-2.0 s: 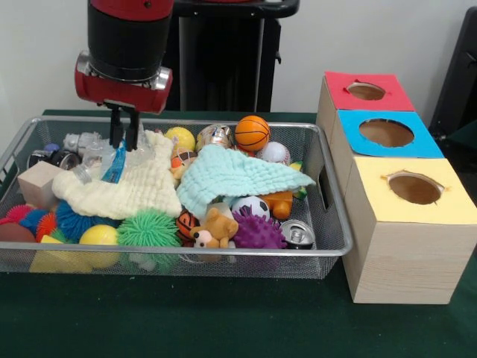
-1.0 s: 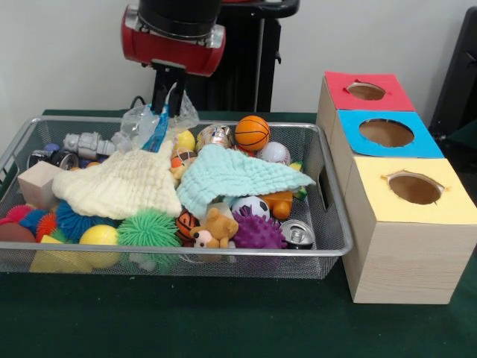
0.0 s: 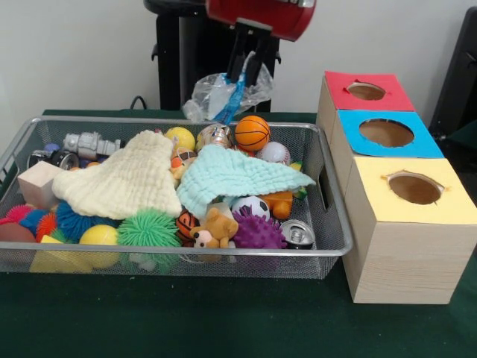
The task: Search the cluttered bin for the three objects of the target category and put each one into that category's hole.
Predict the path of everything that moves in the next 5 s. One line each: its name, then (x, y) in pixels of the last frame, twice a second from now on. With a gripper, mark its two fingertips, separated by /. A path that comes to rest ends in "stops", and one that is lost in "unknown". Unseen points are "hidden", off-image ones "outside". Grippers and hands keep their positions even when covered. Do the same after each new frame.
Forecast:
crushed clear plastic bottle with blue label: (230, 94) (297, 87) (368, 81) (382, 97) (379, 123) (373, 136) (373, 139) (374, 141) (374, 137) (388, 105) (404, 78)
gripper: (234, 82)/(234, 82) (303, 72)/(303, 72) (371, 66)/(371, 66) (392, 77)/(392, 77) (385, 104)/(385, 104) (377, 123)/(377, 123) (379, 127)/(379, 127) (381, 133)/(381, 133) (380, 131)/(380, 131) (393, 98)/(393, 98) (416, 57)/(416, 57)

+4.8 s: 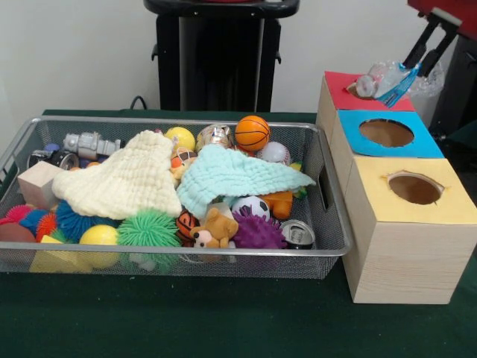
crushed clear plastic bottle with blue label: (402, 81) (406, 72) (363, 107) (333, 133) (358, 123) (371, 109) (375, 105) (364, 119) (354, 128) (351, 131) (350, 132)
gripper: (410, 67)/(410, 67) (411, 62)/(411, 62) (368, 106)/(368, 106) (331, 124)/(331, 124) (363, 110)/(363, 110) (389, 89)/(389, 89) (378, 91)/(378, 91) (369, 108)/(369, 108) (359, 120)/(359, 120) (356, 121)/(356, 121) (355, 123)/(355, 123)

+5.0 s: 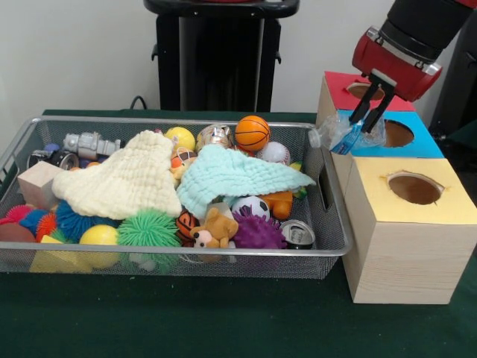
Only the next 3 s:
crushed clear plastic bottle with blue label: (350, 132) (349, 118) (352, 112) (358, 119) (361, 125) stops
gripper: (355, 123)/(355, 123) (356, 115)/(356, 115) (356, 96)/(356, 96) (366, 114)/(366, 114) (371, 119)/(371, 119) (372, 118)/(372, 118) (379, 123)/(373, 116)

